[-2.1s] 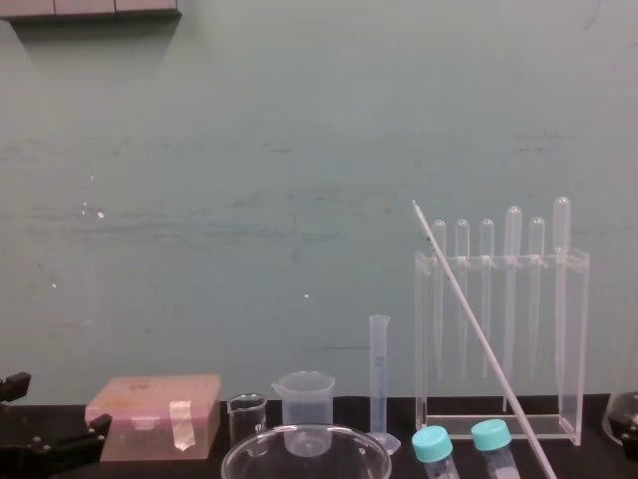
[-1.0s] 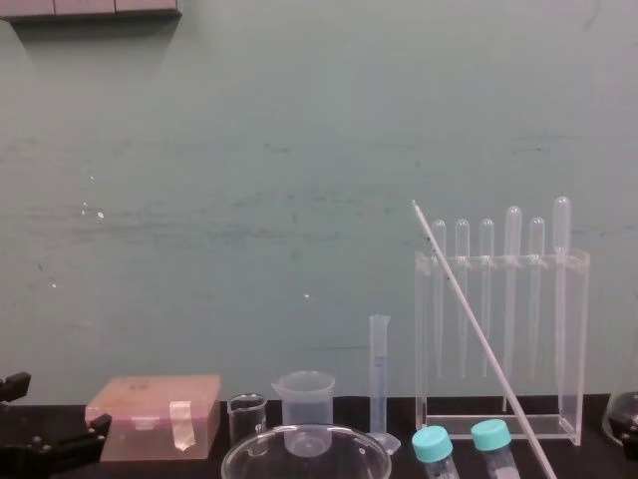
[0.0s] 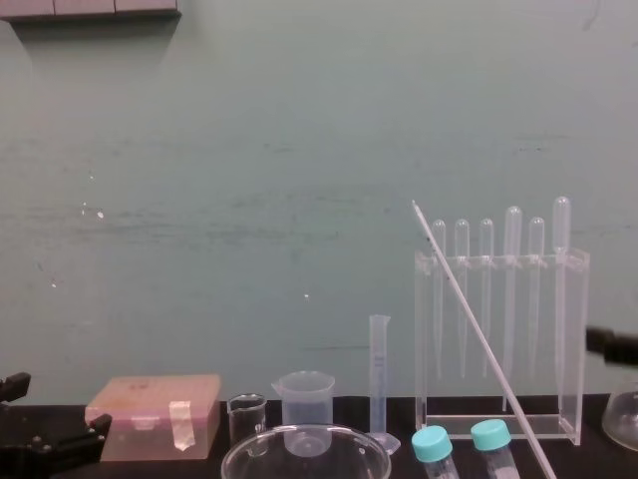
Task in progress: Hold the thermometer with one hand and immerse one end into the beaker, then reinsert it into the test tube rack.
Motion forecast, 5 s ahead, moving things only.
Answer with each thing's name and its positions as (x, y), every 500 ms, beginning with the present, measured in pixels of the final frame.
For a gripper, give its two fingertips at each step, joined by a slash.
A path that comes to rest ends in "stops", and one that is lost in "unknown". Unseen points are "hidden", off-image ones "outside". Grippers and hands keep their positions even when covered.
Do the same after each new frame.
glass thermometer: (500, 375) (500, 375) (500, 375) (500, 375) (500, 375) (499, 375) (503, 365) (535, 291) (538, 155) (379, 130) (283, 155)
right gripper: (608, 350)/(589, 338) (495, 242)/(533, 238) (463, 261)/(501, 256) (430, 280)/(469, 273) (407, 294)/(442, 286) (420, 291)/(436, 287) (435, 274)/(441, 271) (481, 171)/(487, 169) (539, 27)/(545, 24) outside outside

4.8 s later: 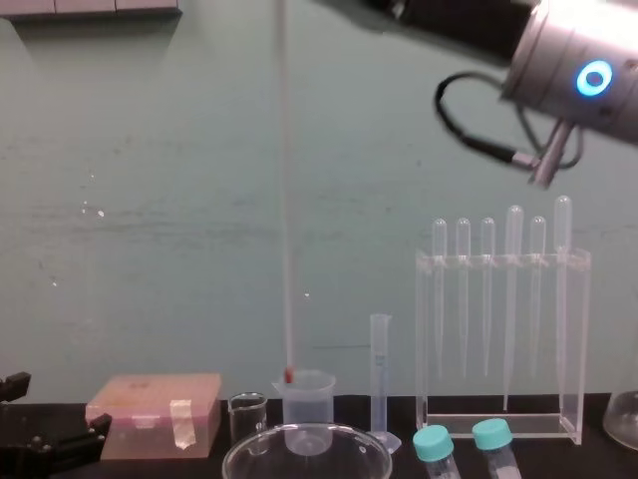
glass thermometer: (284, 115) (282, 216) (280, 317) (281, 333) (284, 328) (285, 325) stops
right gripper: outside outside (232, 235)/(241, 232) (235, 231)/(244, 228) (238, 226)/(246, 223) (238, 224)/(247, 221) stops

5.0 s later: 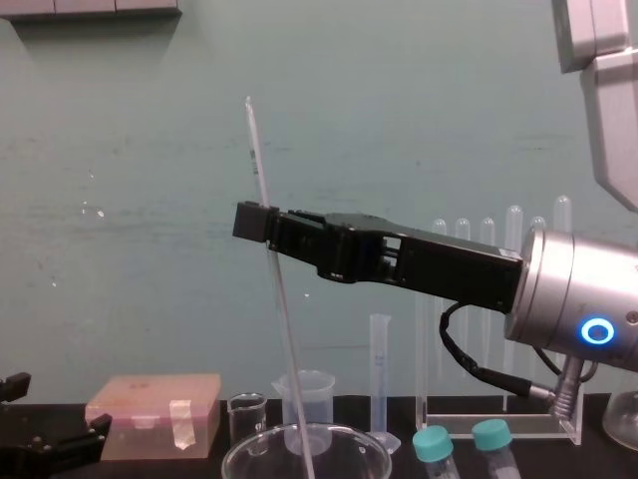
glass thermometer: (285, 321) (286, 317) (286, 313) (283, 313) (283, 314) (282, 315) (282, 314) (284, 311) (291, 263) (355, 102) (498, 110)
right gripper: (238, 220)/(247, 217) (239, 215)/(248, 212) (239, 211)/(248, 208) (236, 211)/(245, 208) (236, 211)/(245, 208) (236, 211)/(245, 208) (235, 211)/(244, 208) (236, 209)/(245, 206) (243, 153)/(250, 150) outside outside

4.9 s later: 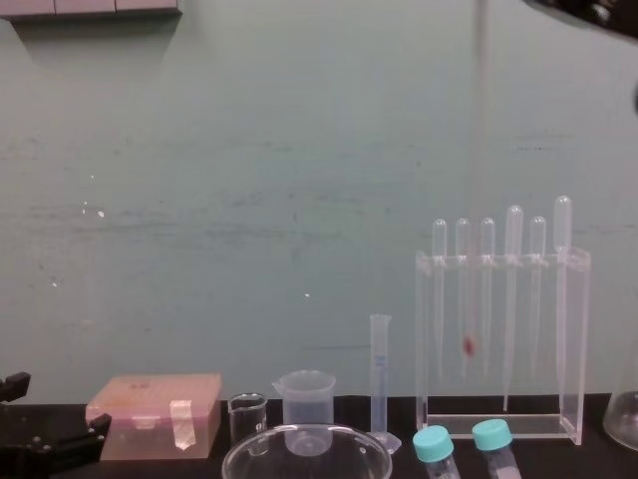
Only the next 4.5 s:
glass thermometer: (477, 94) (582, 174) (580, 248) (566, 296) (549, 328) (543, 341) (538, 350) (516, 367) (504, 375) (504, 375)
right gripper: outside (560, 33)/(568, 32) (547, 111)/(554, 110) (525, 170)/(533, 168) (504, 216)/(513, 213) (492, 232)/(508, 227) (482, 241)/(506, 234) (471, 245)/(509, 235) (529, 194)/(589, 190) (615, 392)/(600, 378)

